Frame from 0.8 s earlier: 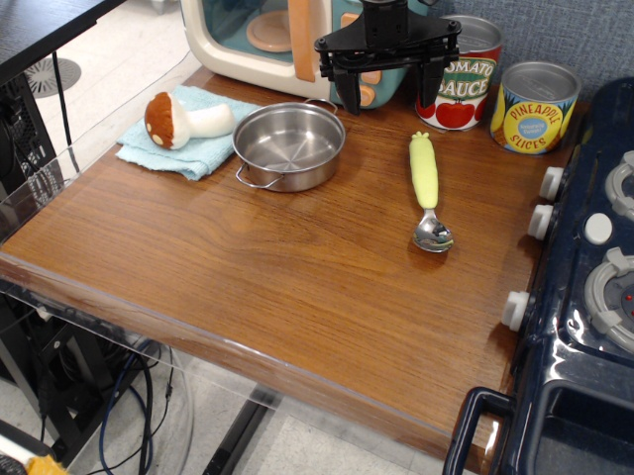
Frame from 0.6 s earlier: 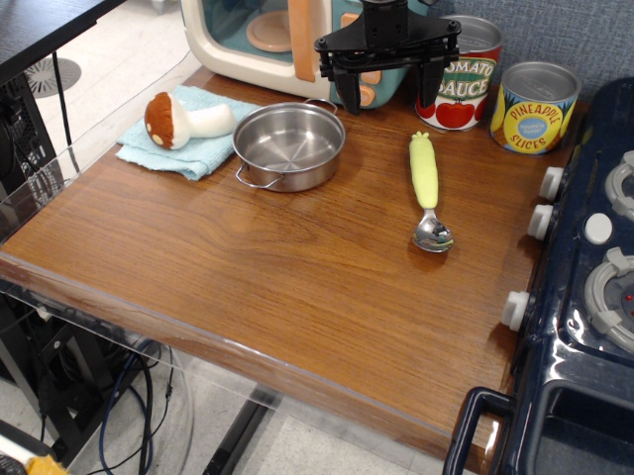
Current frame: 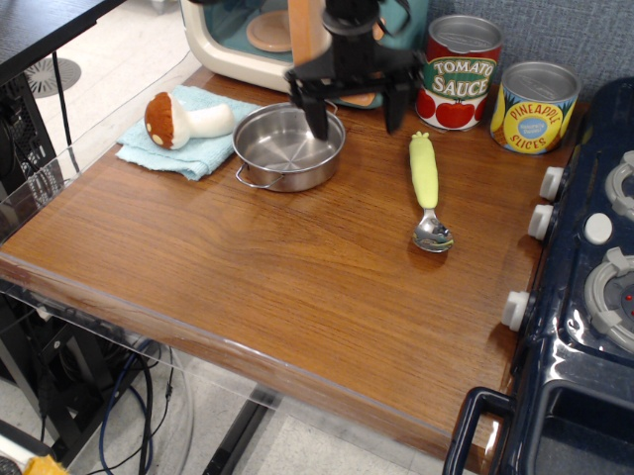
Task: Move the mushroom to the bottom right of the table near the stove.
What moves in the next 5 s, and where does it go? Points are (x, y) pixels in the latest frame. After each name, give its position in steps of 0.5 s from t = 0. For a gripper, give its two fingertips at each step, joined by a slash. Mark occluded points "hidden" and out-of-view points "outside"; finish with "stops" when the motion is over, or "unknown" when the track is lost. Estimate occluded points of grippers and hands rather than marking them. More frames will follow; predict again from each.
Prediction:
plush mushroom with brown cap: (186, 121) (186, 121) (186, 121) (186, 121) (187, 121) (188, 121) (198, 109) (212, 91) (259, 79) (340, 126) (368, 204)
black robot gripper: (321, 139)/(393, 132) (255, 116)/(327, 100) (220, 120)/(281, 102) (184, 124)/(235, 105) (165, 125)/(202, 110) (173, 122)/(189, 116) (181, 110)/(193, 106) (192, 92)/(205, 88) (233, 79)/(246, 76) (305, 126)/(321, 123) (334, 202)/(352, 201)

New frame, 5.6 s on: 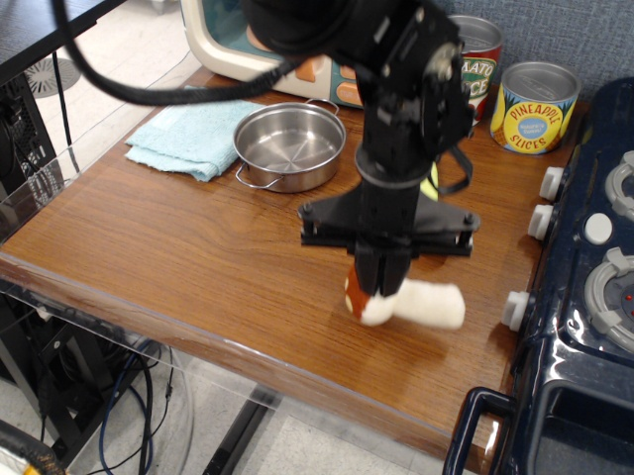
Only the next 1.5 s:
plush mushroom with brown cap: (402, 298) (404, 316) stops
black robot gripper: (369, 294)/(388, 295) (370, 303)/(399, 303) (356, 263)/(417, 260) (342, 224)/(434, 216)

